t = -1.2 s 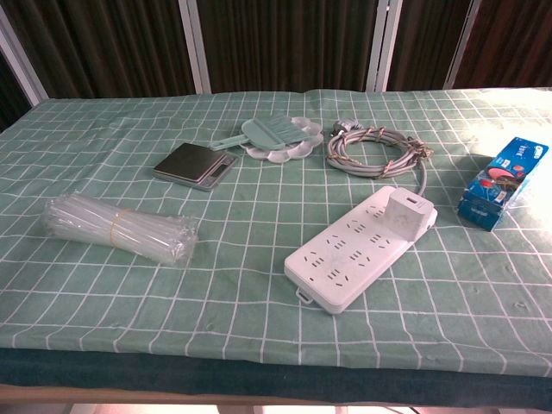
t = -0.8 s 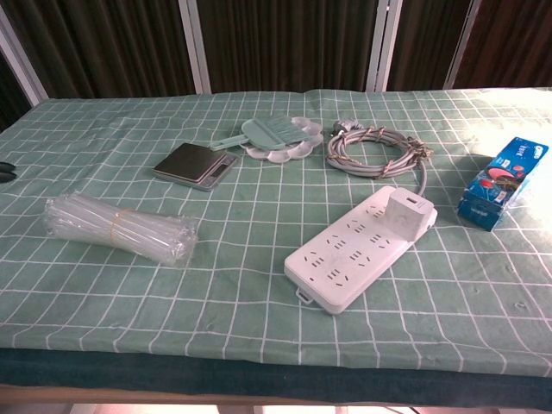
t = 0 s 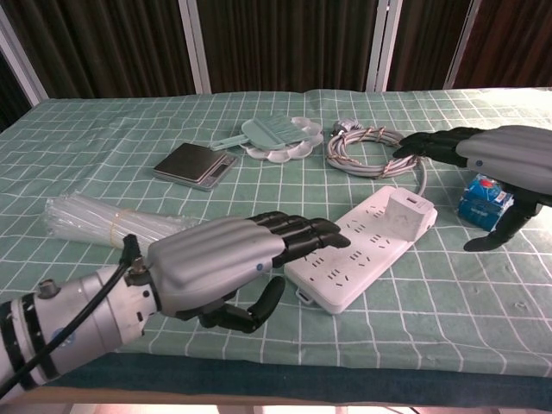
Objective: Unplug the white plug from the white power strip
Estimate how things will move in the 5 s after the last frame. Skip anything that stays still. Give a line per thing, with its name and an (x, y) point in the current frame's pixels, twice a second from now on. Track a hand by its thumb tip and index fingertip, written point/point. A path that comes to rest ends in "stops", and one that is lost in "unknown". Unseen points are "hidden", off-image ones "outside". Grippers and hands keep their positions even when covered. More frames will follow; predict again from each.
white plug adapter: (408, 214) (408, 214) (408, 214) (408, 214) (409, 213) (408, 215) (406, 214) (407, 213) (408, 212) (409, 207) (411, 190)
left robot hand: (280, 279)/(350, 243) (310, 289)/(369, 259) (306, 296)/(364, 267) (305, 302)/(363, 274) (306, 303)/(364, 272) (301, 306)/(361, 274) (302, 303)/(361, 272) stops
right robot hand: (464, 248)/(392, 155) (438, 253)/(368, 171) (419, 258)/(346, 182) (411, 265)/(338, 195) (415, 260)/(344, 199) (423, 249)/(360, 197) (416, 245)/(378, 216) (415, 243)/(383, 218) (414, 242)/(384, 218) (414, 238)/(383, 214) (412, 222)/(384, 193)

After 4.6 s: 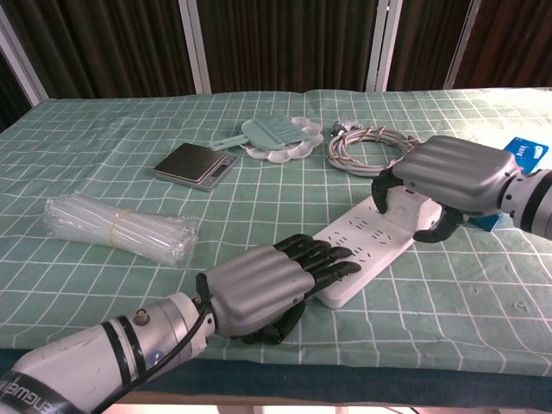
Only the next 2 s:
white plug adapter: (410, 205) (411, 186) (501, 213) (520, 246) (509, 262)
white power strip: (361, 244) (361, 244) (345, 234) (338, 230) (338, 230)
blue cookie box: (503, 183) (503, 183) (502, 183) (496, 180) (492, 178)
left robot hand: (302, 301)/(361, 268) (302, 301)/(361, 268) (274, 275)/(328, 247) (257, 260)/(310, 229) (158, 222)/(209, 175)
right robot hand: (414, 236)/(383, 212) (411, 218)/(385, 188) (512, 242)/(475, 215) (550, 258)/(490, 212) outside

